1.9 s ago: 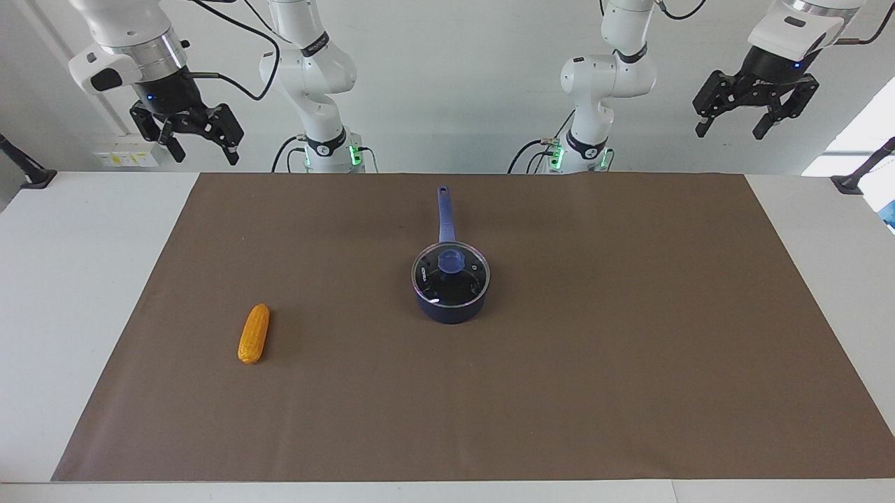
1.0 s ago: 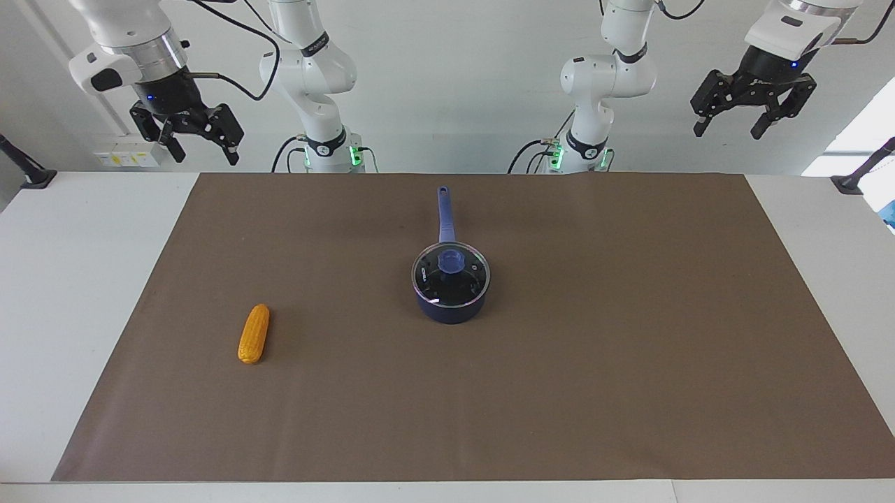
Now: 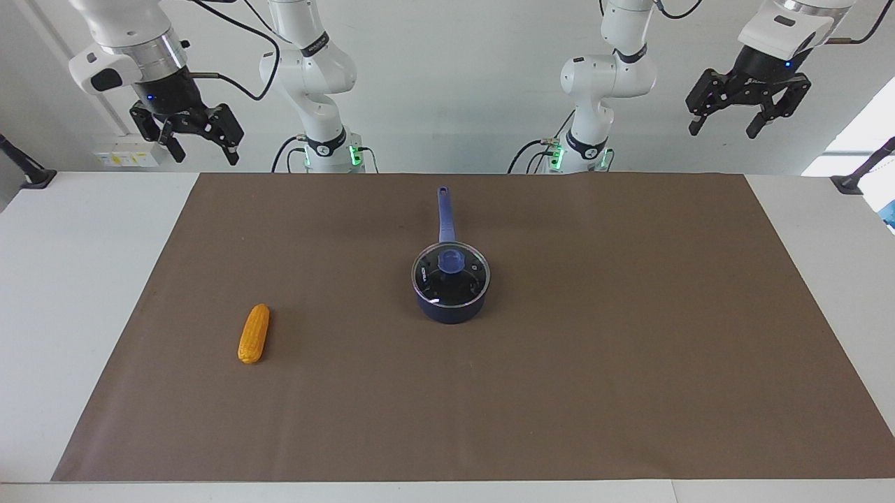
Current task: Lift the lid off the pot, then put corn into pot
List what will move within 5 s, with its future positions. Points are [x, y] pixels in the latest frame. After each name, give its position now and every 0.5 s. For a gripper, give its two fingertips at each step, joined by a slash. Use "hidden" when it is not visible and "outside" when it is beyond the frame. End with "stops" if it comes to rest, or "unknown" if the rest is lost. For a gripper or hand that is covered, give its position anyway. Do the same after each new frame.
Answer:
robot's left gripper: [698, 131]/[752, 133] [699, 131]/[753, 133] [701, 131]/[754, 132] [695, 131]/[749, 133] [664, 139]/[720, 145] [618, 169]/[672, 179] [551, 203]/[602, 212] [478, 237]/[523, 243] [438, 254]/[481, 259] [430, 256]/[471, 260] [430, 261]/[470, 265]

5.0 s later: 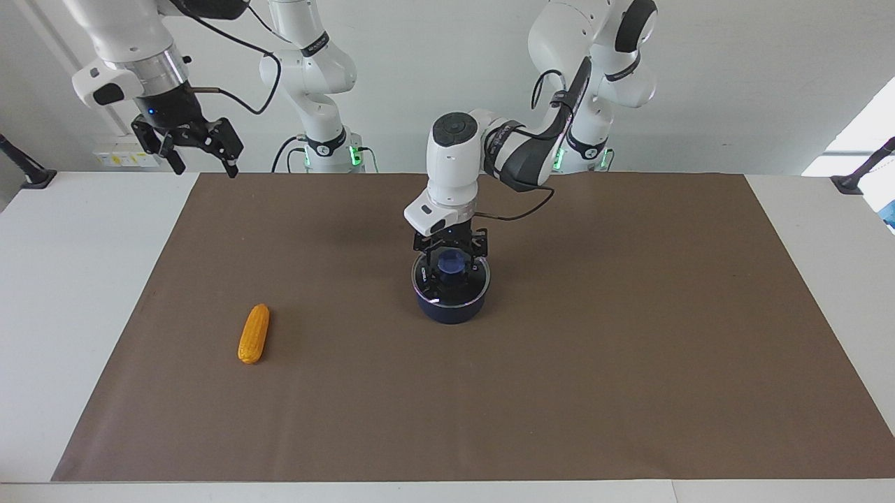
glass lid with blue knob: [450, 274] [450, 274] [451, 275] [457, 273] [490, 282] [556, 307] [627, 321] [677, 327] [675, 329] [672, 331] [666, 331]
yellow corn cob: [253, 334] [253, 334] [253, 334] [253, 334] [255, 335] [261, 331] [314, 294] [391, 270] [438, 275] [453, 275] [454, 277]
robot's left gripper: [430, 262]/[470, 265] [435, 266]/[471, 268] [439, 269]/[465, 270] [442, 266]/[468, 267] [468, 268]/[495, 267] [546, 303]/[575, 302] [619, 316]/[647, 319] [674, 319]/[702, 325] [671, 321]/[698, 328] [666, 324]/[693, 331] [662, 325]/[688, 332]
robot's right gripper: [183, 170]/[232, 173] [194, 269]/[242, 267] [208, 332]/[251, 331] [220, 335]/[261, 335] [242, 338]/[273, 337] [243, 337]/[261, 336] [290, 292]/[309, 290] [387, 269]/[405, 269] [431, 278]/[448, 277] [445, 278]/[461, 277] [445, 280]/[461, 279]

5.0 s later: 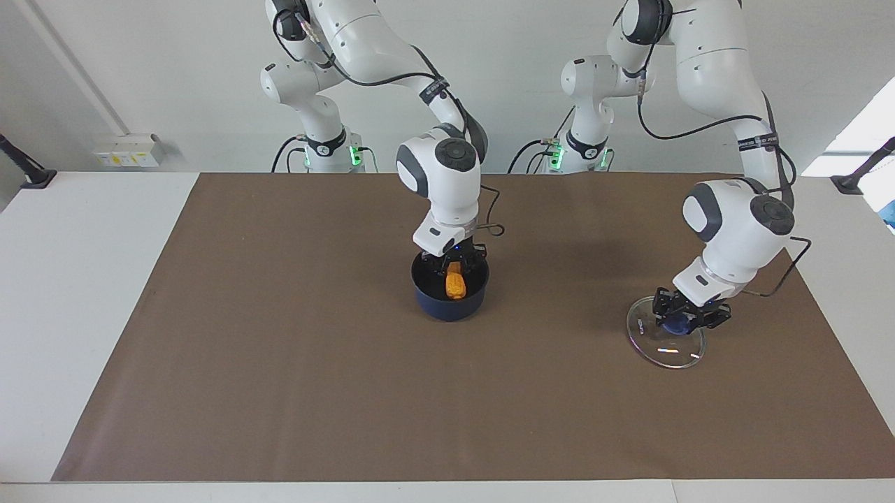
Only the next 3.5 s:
robot's left gripper: [662, 325]/[688, 332] [656, 322]/[698, 332] [694, 292]/[744, 303] [725, 224]/[784, 230] [714, 175]/[772, 179] [703, 172]/[758, 177] [701, 170]/[756, 175] [698, 163]/[753, 169]
robot's right gripper: [445, 280]/[461, 279] [437, 288]/[462, 287] [431, 287]/[471, 284] [330, 259]/[377, 259] [236, 203]/[287, 203] [196, 173]/[247, 174] [192, 168]/[244, 169] [186, 166]/[237, 168]

